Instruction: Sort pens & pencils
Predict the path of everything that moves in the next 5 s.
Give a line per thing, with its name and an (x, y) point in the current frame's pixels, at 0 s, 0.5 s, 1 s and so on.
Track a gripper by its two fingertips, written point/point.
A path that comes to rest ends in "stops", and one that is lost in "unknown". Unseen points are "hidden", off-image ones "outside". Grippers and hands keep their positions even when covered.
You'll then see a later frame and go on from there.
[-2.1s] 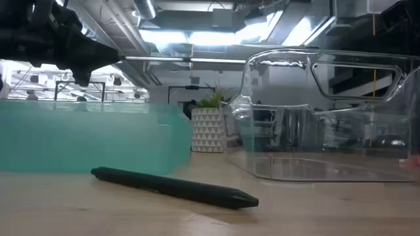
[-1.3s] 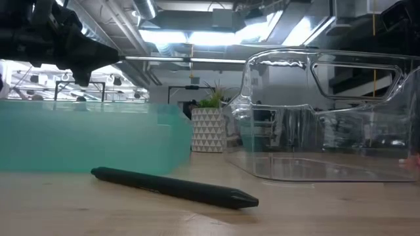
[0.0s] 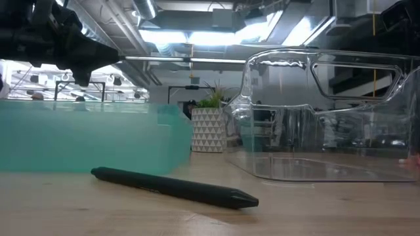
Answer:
robot's left gripper: (119, 58)/(118, 54) (119, 57)/(118, 53) (119, 55)/(118, 50) (121, 41)/(120, 35) (121, 41)/(120, 36) (122, 44)/(121, 39) stops
robot's right gripper: (345, 38)/(337, 44) (344, 29)/(336, 35) (342, 7)/(334, 16) outside/(345, 6) (378, 42)/(381, 46) (369, 60)/(374, 64) (367, 81)/(373, 86) (391, 124)/(400, 127) (396, 147)/(409, 149) (394, 158)/(407, 158) (383, 158)/(393, 158)

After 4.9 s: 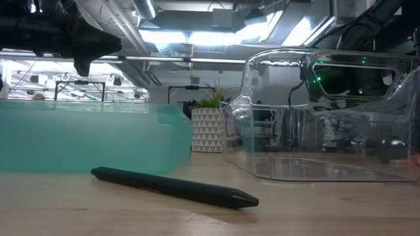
orange pencil: (412, 162) (412, 162) (413, 162) (413, 162) (412, 162) (409, 163) (406, 162) (390, 126) (358, 66) (318, 61) (314, 130)
robot's right gripper: (388, 158)/(398, 157) (388, 153)/(397, 152) (411, 160)/outside (409, 162)/(415, 161) (408, 162)/(409, 162) (385, 155)/(386, 154) (375, 153)/(376, 153) (358, 118)/(359, 118) (289, 48)/(290, 49) (262, 59)/(263, 61) (256, 72)/(261, 78)

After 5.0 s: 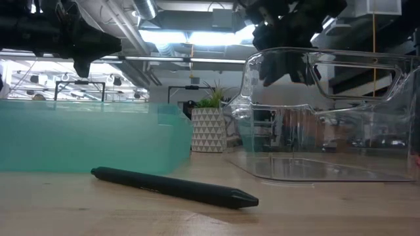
orange pencil: (314, 130) (311, 157) (310, 164) stops
robot's left gripper: (121, 47)/(121, 43) (121, 49)/(121, 44) (121, 54)/(120, 49) stops
robot's right gripper: (256, 72)/(261, 78) (260, 32)/(264, 43) (348, 28)/(353, 36) outside outside outside outside outside outside outside outside

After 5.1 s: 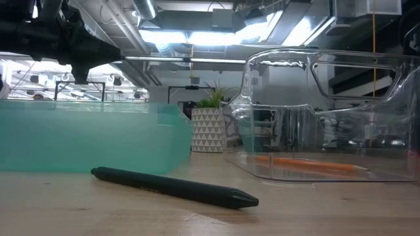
red pen: (418, 162) (418, 162) (418, 162) (417, 163) (407, 166) (396, 167) (392, 167) (392, 167) (392, 167) (389, 167) (387, 167)

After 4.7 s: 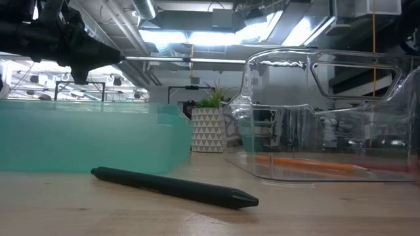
red pen: (387, 167) (387, 167) (387, 167) (387, 167) (387, 167) (387, 167) (387, 167) (387, 167) (387, 167) (389, 157) (386, 159)
robot's right gripper: outside outside outside outside outside outside outside outside outside outside (416, 112)/(416, 112)

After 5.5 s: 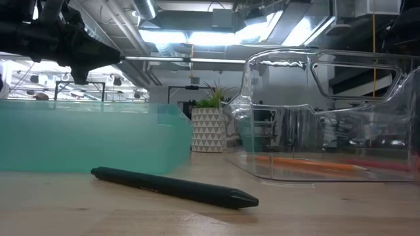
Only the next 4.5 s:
red pen: (381, 165) (381, 165) (381, 165) (383, 164) (387, 163) (390, 162) (390, 162) (390, 162) hidden hidden
robot's right gripper: (408, 104)/(408, 104) (390, 111)/(401, 119) (419, 164)/outside outside outside outside (414, 134)/outside (419, 156)/outside outside (413, 157)/(414, 157)

